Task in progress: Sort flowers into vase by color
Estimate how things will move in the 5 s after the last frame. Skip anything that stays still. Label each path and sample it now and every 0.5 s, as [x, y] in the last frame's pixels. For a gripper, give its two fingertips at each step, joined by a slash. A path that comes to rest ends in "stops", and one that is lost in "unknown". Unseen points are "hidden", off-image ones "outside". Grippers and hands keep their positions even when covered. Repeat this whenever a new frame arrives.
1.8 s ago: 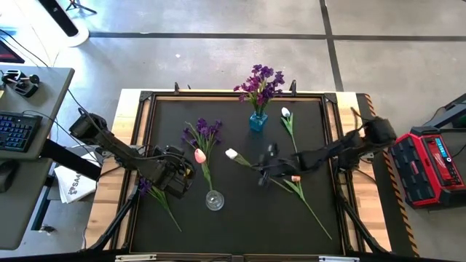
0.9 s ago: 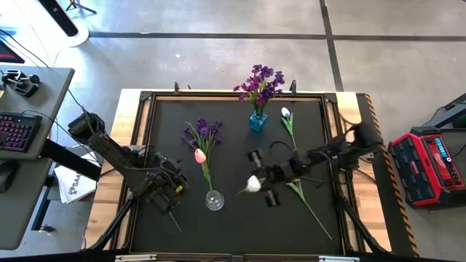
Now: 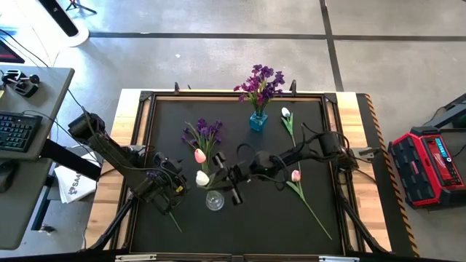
white tulip: [206, 183] [197, 192] stops
purple flower sprig: [203, 141] [203, 141] [203, 141] [203, 141] [203, 141] [202, 137] [201, 132] [201, 130] [201, 129] [204, 126] [209, 122]
left gripper: [175, 188]/[159, 205] [174, 190]/[159, 206] [172, 192]/[156, 208] [179, 178]/[165, 195] [190, 158]/[183, 178] [196, 144]/[192, 163] [200, 132]/[197, 150] [203, 139]/[200, 156] [206, 156]/[203, 169] [203, 153]/[203, 156] [197, 146]/[197, 148]
right gripper: [206, 186]/[207, 188] [202, 184]/[206, 195] [215, 173]/[219, 189] [248, 168]/[250, 186] [262, 165]/[262, 183] [261, 161]/[260, 179] [258, 156]/[257, 176] [257, 155]/[256, 175] [258, 157]/[257, 177] [256, 161]/[256, 178] [253, 169]/[254, 180]

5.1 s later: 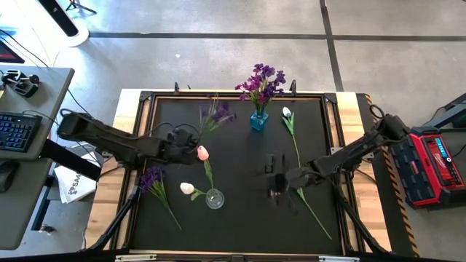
purple flower sprig: [210, 121] [204, 99] [214, 127] [235, 138] [246, 144] [252, 134] [265, 116] [265, 108] [264, 101] [265, 97] [266, 101]
pink tulip: [207, 167] [207, 167] [207, 167] [214, 170] stops
left gripper: [195, 144]/[196, 146] [193, 123]/[194, 125] [199, 140]/[199, 143] [215, 145]/[215, 147] [226, 145]/[226, 148] [217, 135]/[220, 140] [202, 127]/[207, 135] [197, 135]/[202, 143] [193, 142]/[197, 150] [190, 146]/[194, 154] [190, 146]/[194, 154]
right gripper: [252, 171]/[253, 180] [242, 163]/[244, 166] [229, 154]/[230, 170] [229, 149]/[230, 164] [229, 146]/[230, 157] [243, 137]/[243, 140] [260, 119]/[260, 121] [258, 114]/[258, 116] [256, 109]/[256, 111] stops

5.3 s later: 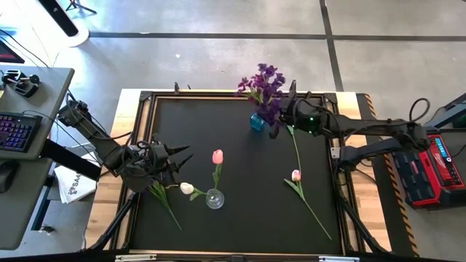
purple flower sprig: [267, 104] [264, 104] [264, 99] [262, 94] [261, 92] [262, 91] [263, 90] [264, 93] [258, 97] [252, 99] [253, 98]
left gripper: [190, 146]/[194, 154] [191, 147]/[194, 155] [191, 147]/[195, 155] [191, 147]/[195, 155] [191, 147]/[195, 155] [191, 147]/[195, 155] [191, 147]/[196, 154] [191, 146]/[196, 154] [206, 124]/[209, 133] [224, 102]/[225, 111] [236, 99]/[237, 107]
right gripper: [262, 110]/[262, 112] [256, 108]/[256, 111] [256, 104]/[256, 106] [256, 100]/[256, 102] [257, 96]/[257, 98] [261, 95]/[261, 97] [258, 95]/[258, 97] stops

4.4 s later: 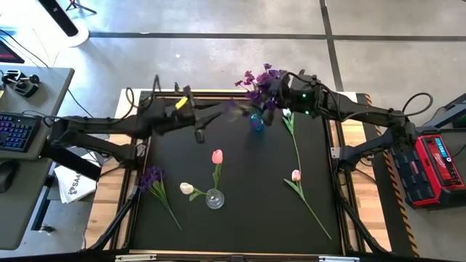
left gripper: [221, 103]/[223, 112] [234, 100]/[235, 108] [246, 97]/[247, 104] [256, 95]/[257, 101] [256, 96]/[257, 100] [256, 97]/[257, 99] [255, 95]/[256, 97] [249, 89]/[251, 93] [235, 79]/[241, 87] [228, 82]/[233, 89] [216, 106]/[220, 115]
right gripper: [256, 97]/[256, 99] [255, 97]/[255, 99] [254, 97]/[254, 99] [253, 95]/[253, 99] [256, 86]/[253, 99] [259, 77]/[253, 99] [267, 116]/[264, 136] [268, 134]/[265, 151] [256, 117]/[253, 131] [253, 114]/[250, 127] [260, 114]/[256, 126]

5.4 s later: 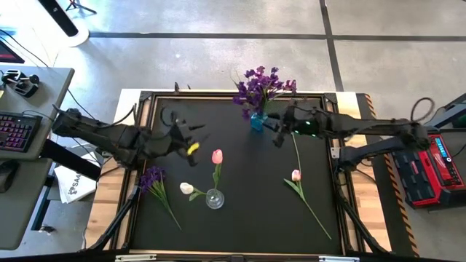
pink tulip: [305, 200] [305, 200] [305, 200] [305, 200] [299, 200] [270, 199] [269, 194] [251, 190] [226, 187] [202, 184] [198, 188]
left gripper: [206, 125]/[210, 135] [194, 152]/[195, 163] [185, 163]/[185, 175] [185, 162]/[186, 174] [183, 163]/[185, 174] [182, 164]/[183, 175] [182, 162]/[184, 172] [183, 162]/[185, 172] [183, 162]/[186, 171] [184, 162]/[187, 171] [180, 166]/[181, 177]
right gripper: [266, 114]/[261, 124] [276, 151]/[277, 163] [293, 180]/[293, 192] [303, 191]/[297, 202] [298, 196]/[297, 199] [271, 197]/[271, 199] [269, 192]/[270, 194] [252, 187]/[255, 192] [230, 182]/[234, 191] [208, 177]/[214, 190] [231, 172]/[234, 185]

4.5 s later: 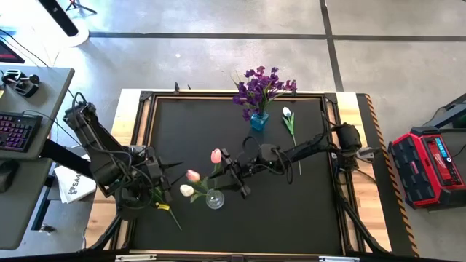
pink tulip: [202, 184] [198, 188] [195, 192] stops
purple flower bunch: [158, 191] [158, 191] [158, 191] [158, 191] [158, 191] [158, 191] [162, 190] [165, 189] [170, 172] [180, 134] [208, 122]
pink tulip: [216, 170] [222, 173] [227, 176] stops
left gripper: [184, 162]/[187, 171] [180, 166]/[181, 177] [176, 170]/[175, 184] [173, 177]/[167, 190] [170, 186]/[160, 197] [167, 194]/[152, 203] [168, 196]/[158, 202] [168, 198]/[163, 201] [170, 185]/[168, 186] [179, 151]/[179, 153] [210, 133]/[211, 135]
right gripper: [208, 177]/[214, 190] [231, 172]/[234, 185] [253, 166]/[253, 180] [258, 166]/[257, 179] [258, 166]/[258, 179] [258, 167]/[258, 179] [258, 167]/[258, 179] [258, 167]/[258, 179] [258, 169]/[259, 179] [256, 176]/[259, 182] [249, 177]/[255, 189]

